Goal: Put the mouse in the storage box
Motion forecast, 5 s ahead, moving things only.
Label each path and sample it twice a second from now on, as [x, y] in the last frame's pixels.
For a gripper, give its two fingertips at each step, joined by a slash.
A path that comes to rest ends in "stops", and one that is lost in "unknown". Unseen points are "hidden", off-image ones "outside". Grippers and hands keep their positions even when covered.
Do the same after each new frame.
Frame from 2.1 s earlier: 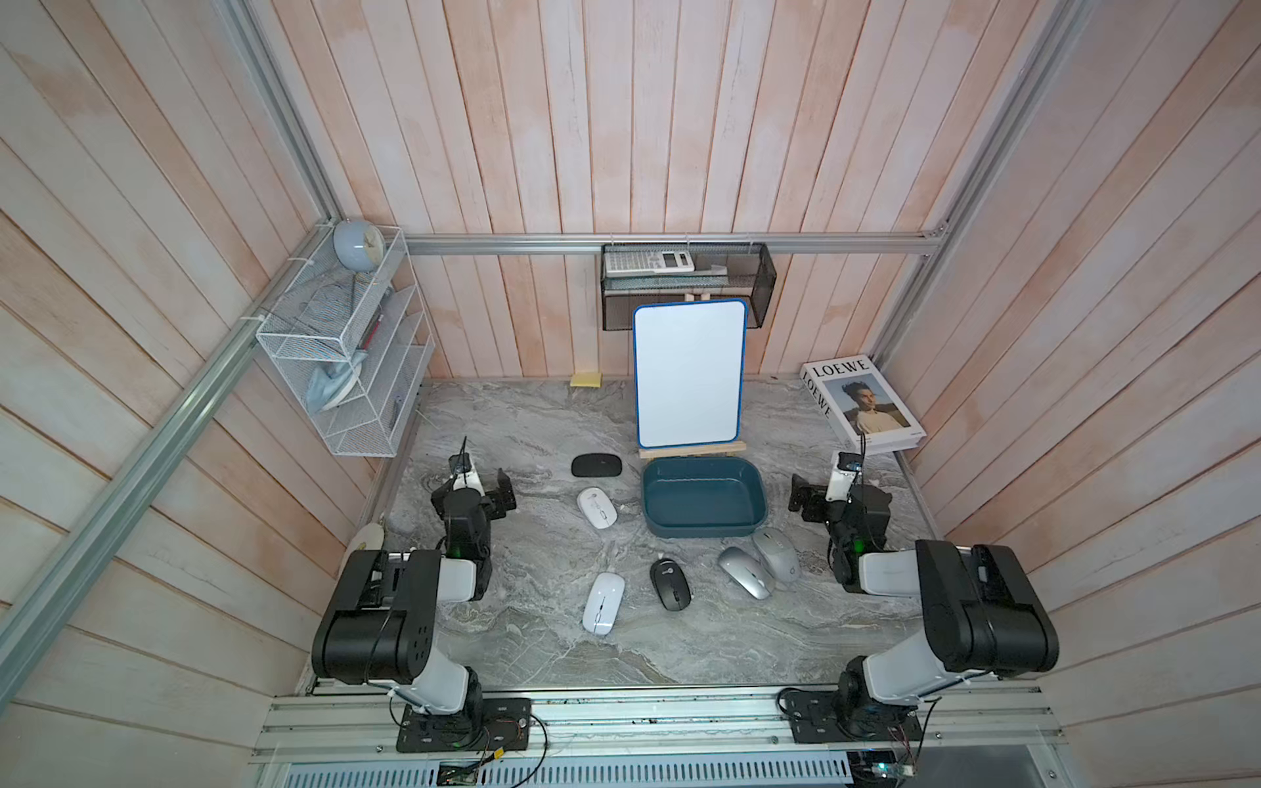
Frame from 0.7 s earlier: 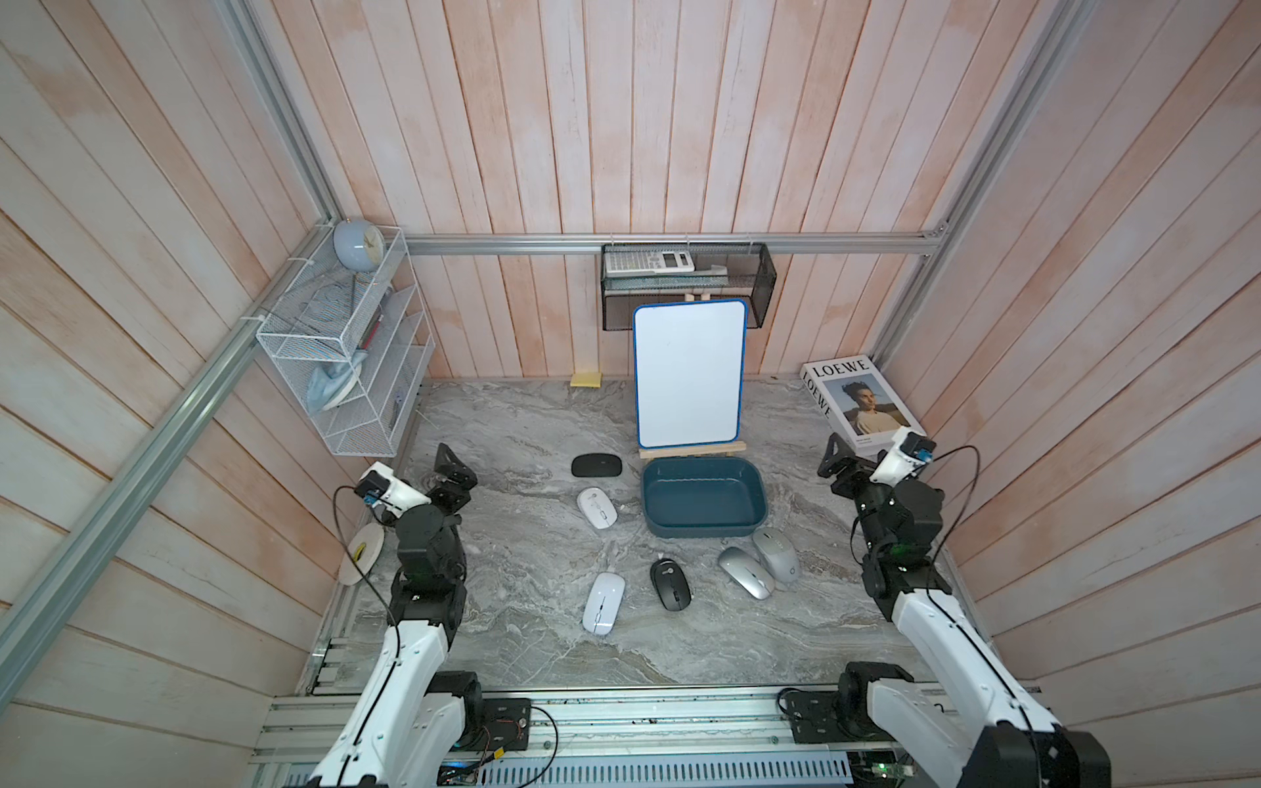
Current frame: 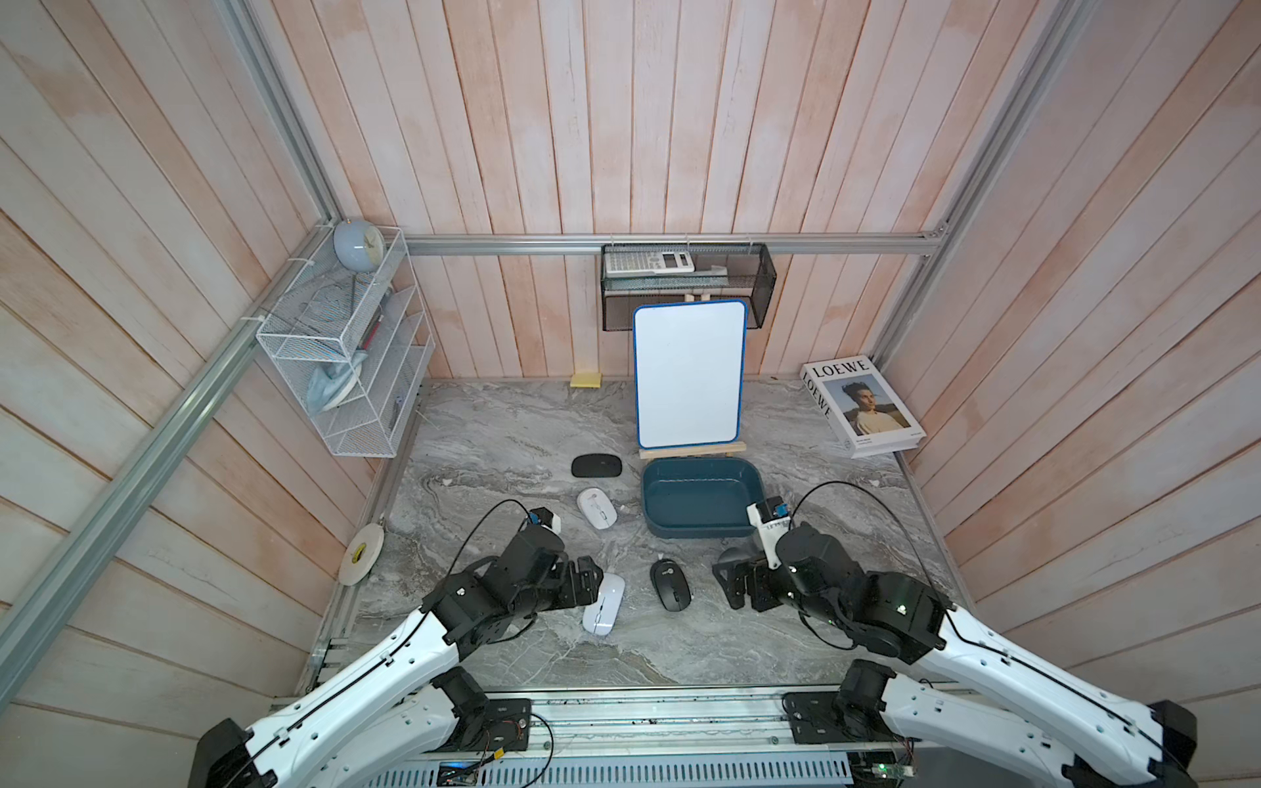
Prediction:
slim white mouse: [603, 603] hidden hidden hidden hidden [624, 557] [633, 546] [634, 544] [634, 544] [636, 536] [663, 511]
robot's left gripper: [555, 580]/[601, 574] [566, 612]/[614, 621] [579, 609]/[618, 621] [583, 612]/[617, 625] [588, 610]/[618, 621] [606, 564]/[637, 580] [607, 559]/[636, 581] [608, 559]/[637, 581] [609, 561]/[637, 584] [591, 553]/[638, 589] [528, 535]/[583, 543]
robot's right gripper: [714, 568]/[761, 555] [715, 569]/[765, 561] [735, 554]/[783, 558] [729, 555]/[776, 559] [723, 555]/[770, 560] [691, 526]/[729, 535] [642, 509]/[661, 525] [635, 531]/[647, 543] [633, 534]/[639, 541] [645, 514]/[650, 521] [699, 470]/[704, 478]

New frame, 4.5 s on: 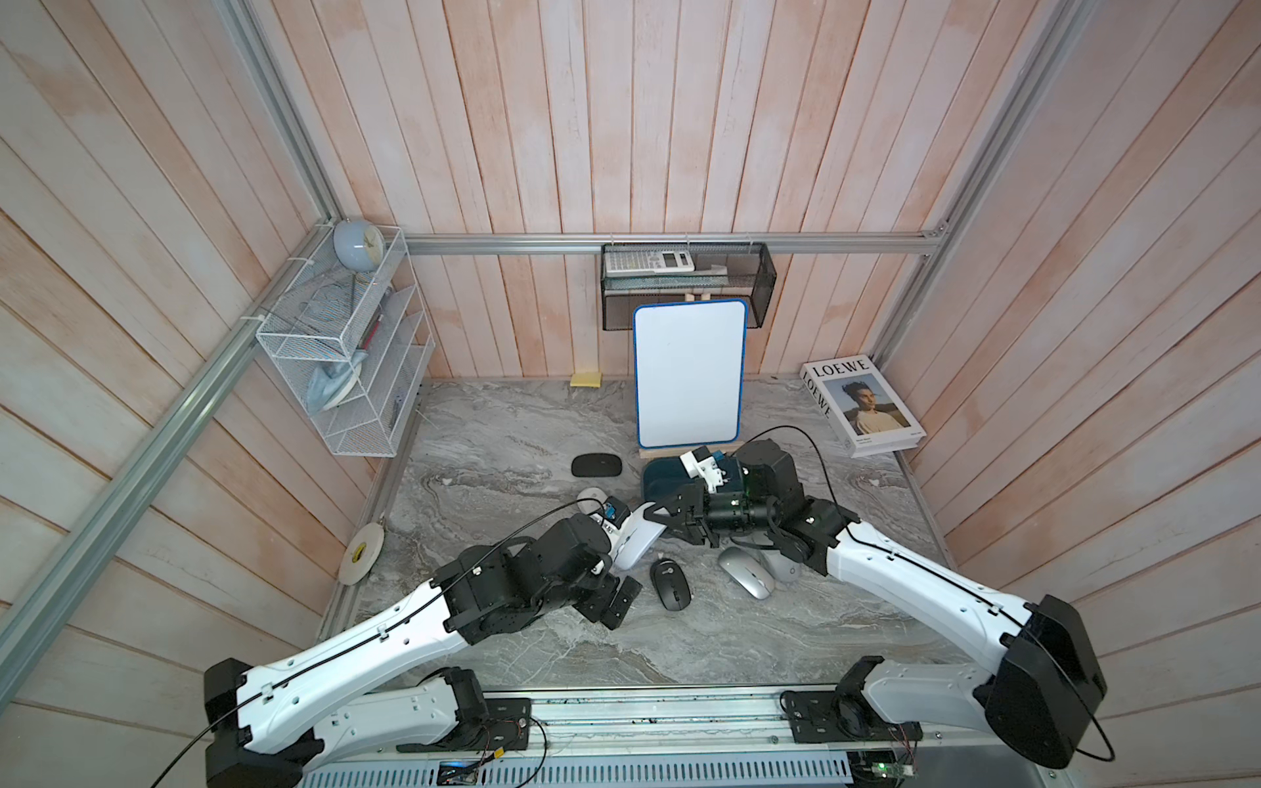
slim white mouse: [636, 536] [663, 511] [690, 487] [678, 485] stops
robot's left gripper: [591, 553]/[638, 589] [528, 535]/[583, 543] [526, 541]/[578, 546] [530, 544]/[583, 549] [532, 545]/[584, 550] [535, 545]/[587, 548] [567, 573]/[612, 567] [559, 573]/[604, 560] [516, 554]/[564, 538] stops
robot's right gripper: [645, 514]/[650, 521] [699, 470]/[704, 478] [696, 475]/[702, 481] [685, 472]/[690, 479] [685, 477]/[702, 497] [693, 459]/[721, 474] [722, 511]/[755, 512] [681, 589]/[724, 572] [647, 589]/[691, 571] [647, 597]/[681, 580] [651, 601]/[683, 585]

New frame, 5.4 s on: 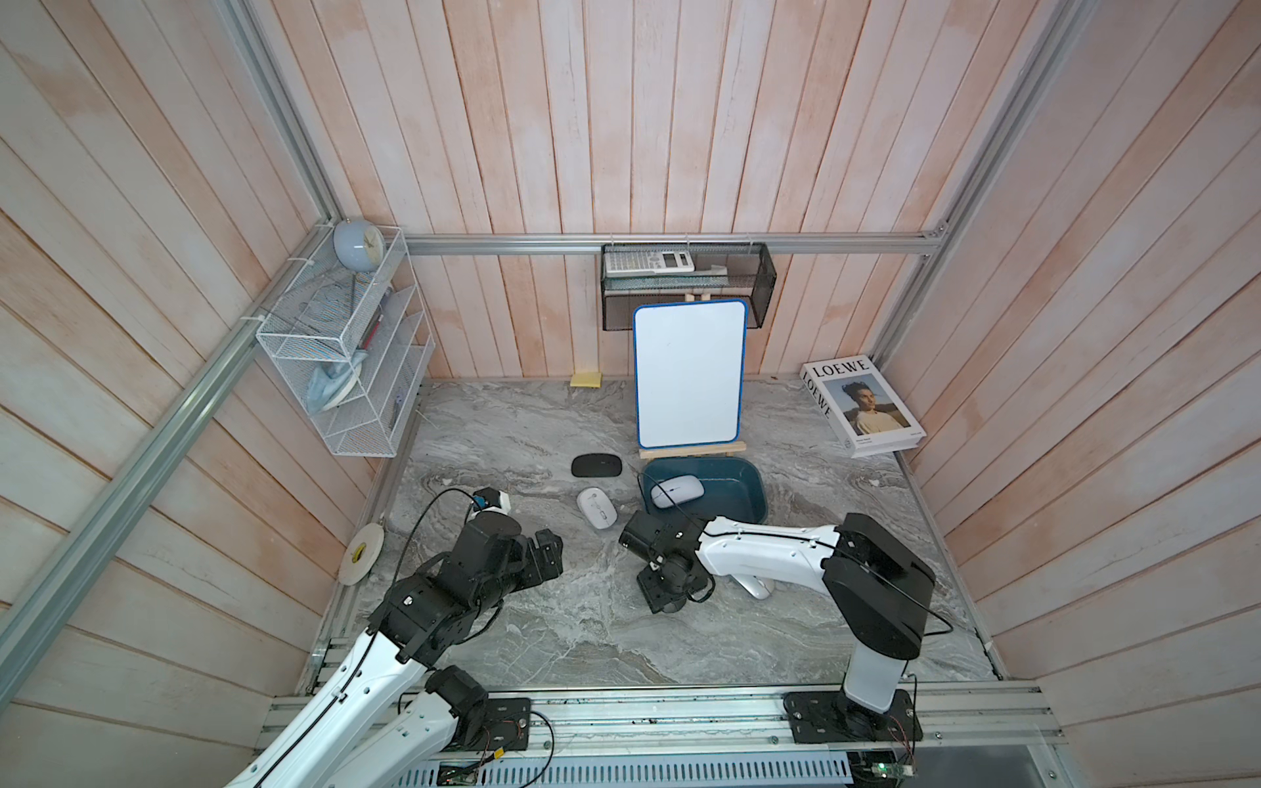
black contoured mouse: [670, 585] [711, 518] [731, 484] [731, 488] stops
robot's right gripper: [651, 600]/[679, 586] [674, 523]/[705, 517] [717, 491]/[747, 492] [715, 497]/[744, 496] [714, 497]/[743, 496] [713, 496]/[750, 494] [709, 474]/[747, 468] [717, 573]/[756, 561] [720, 589]/[765, 574] [720, 586]/[762, 565] [711, 588]/[752, 567]

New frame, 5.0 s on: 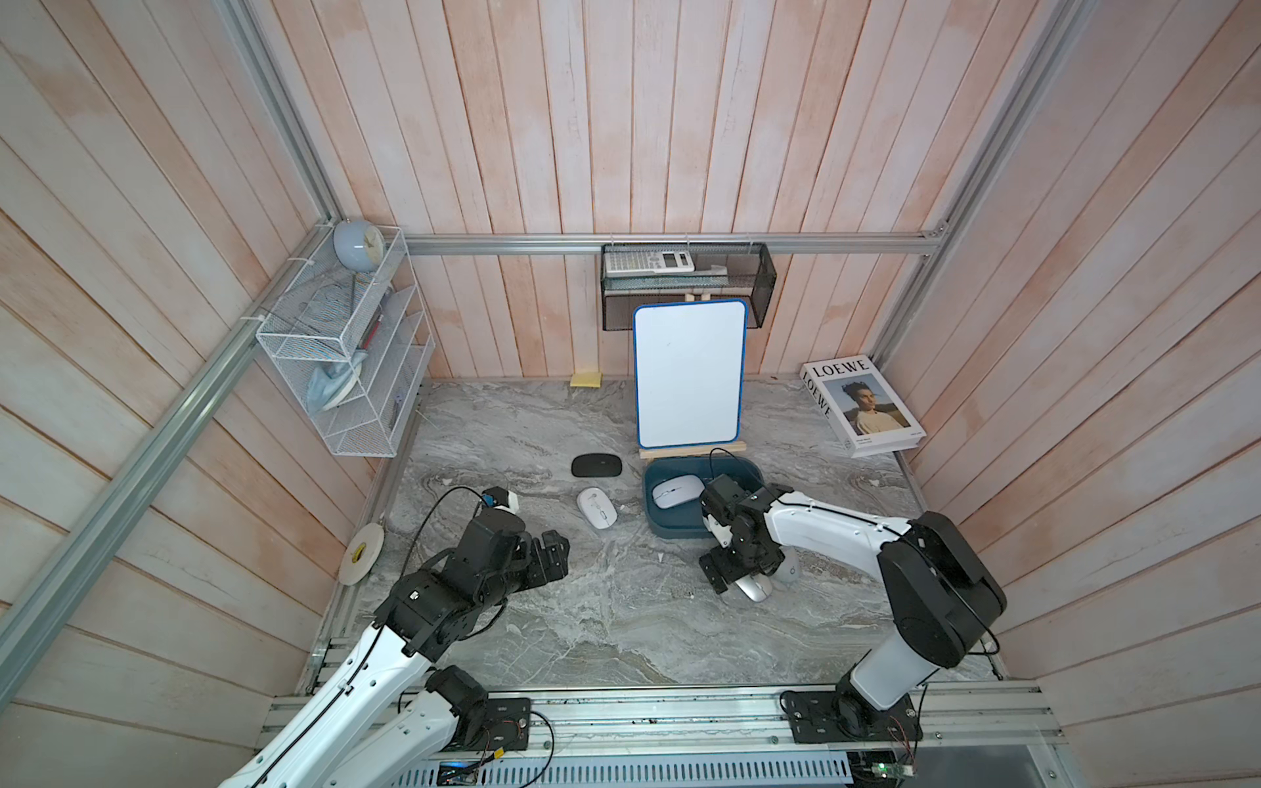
silver mouse: [743, 577] [719, 590] [717, 591] [717, 592] [720, 594] [723, 584] [729, 529] [713, 496] [692, 510] [684, 518] [684, 518]
robot's right gripper: [713, 587]/[754, 566] [688, 595]/[725, 575] [691, 596]/[727, 577] [696, 593]/[724, 576] [700, 592]/[725, 577] [704, 593]/[731, 578] [711, 502]/[740, 499] [685, 469]/[709, 457] [683, 511]/[692, 477] [681, 485]/[700, 456] [738, 492]/[778, 489]

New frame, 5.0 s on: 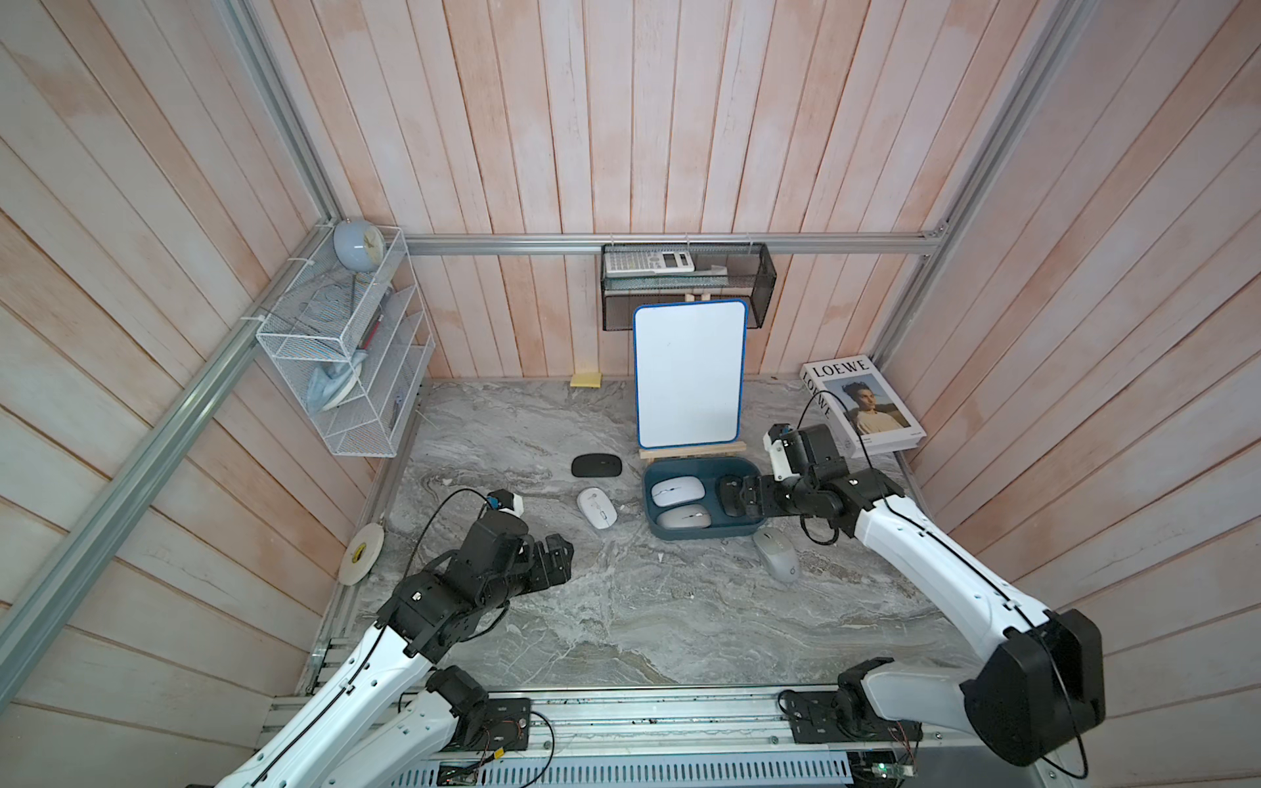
matte grey mouse: [776, 554] [776, 554] [776, 554] [776, 554] [769, 561] [753, 571] [754, 571] [755, 571] [756, 571] [750, 534] [740, 491]
robot's right gripper: [741, 496]/[783, 494] [762, 554]/[809, 558] [755, 562]/[804, 560] [756, 554]/[803, 550] [737, 551]/[780, 550] [728, 571]/[771, 568] [734, 568]/[774, 567] [732, 565]/[771, 566] [735, 566]/[767, 567] [740, 543]/[773, 544] [714, 468]/[745, 470]

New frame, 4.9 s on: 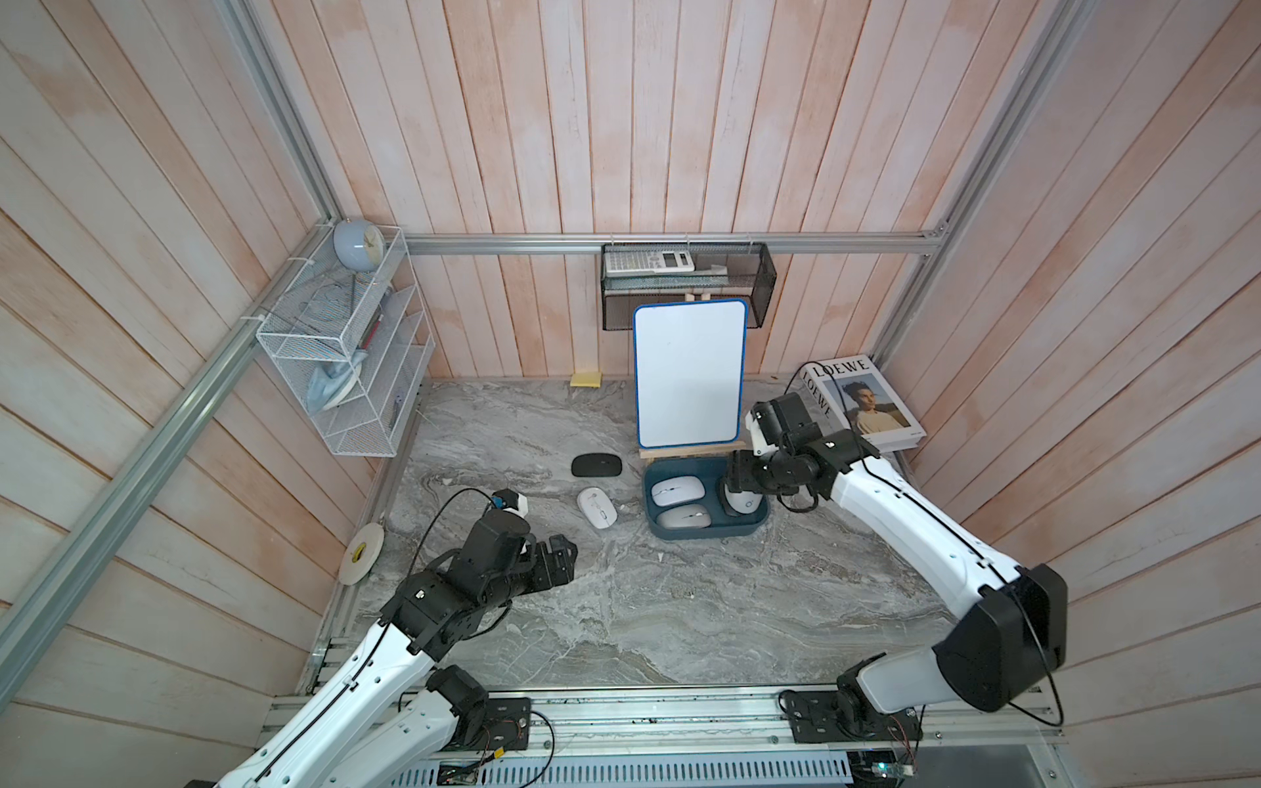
matte grey mouse: [743, 489] [734, 498] [728, 512] stops
robot's left gripper: [527, 560]/[576, 550] [528, 561]/[576, 551] [528, 561]/[577, 551] [529, 562]/[577, 552] [528, 562]/[577, 552] [549, 541]/[597, 529] [569, 508]/[613, 491] [569, 508]/[608, 486] [575, 510]/[606, 492] [582, 515]/[607, 504] [592, 499]/[622, 496]
robot's right gripper: [724, 477]/[756, 479] [710, 485]/[739, 481] [713, 519]/[738, 507] [706, 526]/[731, 509] [703, 508]/[735, 490] [715, 504]/[750, 496] [721, 521]/[754, 514] [718, 524]/[750, 517] [715, 525]/[747, 519] stops

